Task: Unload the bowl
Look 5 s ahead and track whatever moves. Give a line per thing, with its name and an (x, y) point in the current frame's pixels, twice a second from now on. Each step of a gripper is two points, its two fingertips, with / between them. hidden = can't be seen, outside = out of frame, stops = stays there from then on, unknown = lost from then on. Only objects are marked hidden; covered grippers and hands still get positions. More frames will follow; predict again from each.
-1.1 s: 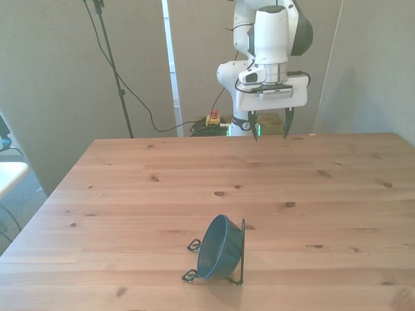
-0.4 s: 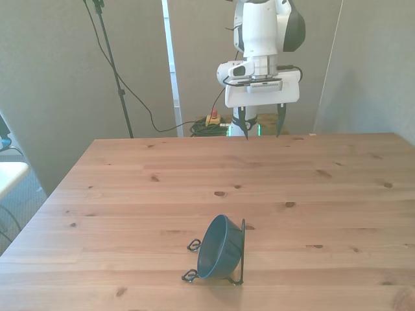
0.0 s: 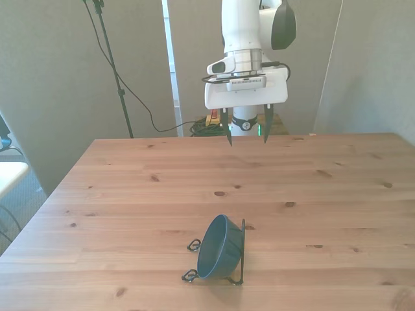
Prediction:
gripper: (234, 142)/(265, 139) (219, 174)/(255, 171) (215, 196)/(254, 189) (208, 197)/(247, 189) (206, 205)/(245, 196) (210, 219)/(248, 205) (215, 229)/(251, 211) (217, 233)/(252, 213) (223, 234)/(247, 220) (230, 229)/(238, 223) (236, 224)/(236, 224)

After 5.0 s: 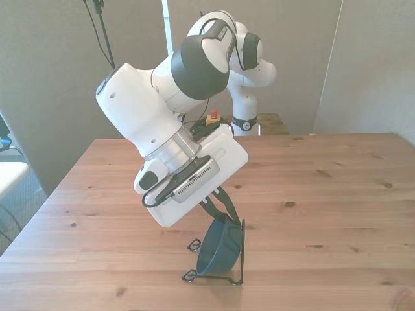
blue bowl: (220, 246) (204, 216) (218, 197) (240, 181) (259, 170) (261, 178) (263, 185) (263, 190) stops
gripper: (236, 224)/(236, 224) (224, 199)/(224, 199) (229, 161)/(229, 161) (260, 151)/(260, 151) (279, 157)/(279, 157) (283, 175)/(283, 175) (280, 182)/(280, 182) (275, 187)/(279, 185) (271, 190)/(283, 183) (265, 194)/(288, 186) (267, 178)/(294, 172)

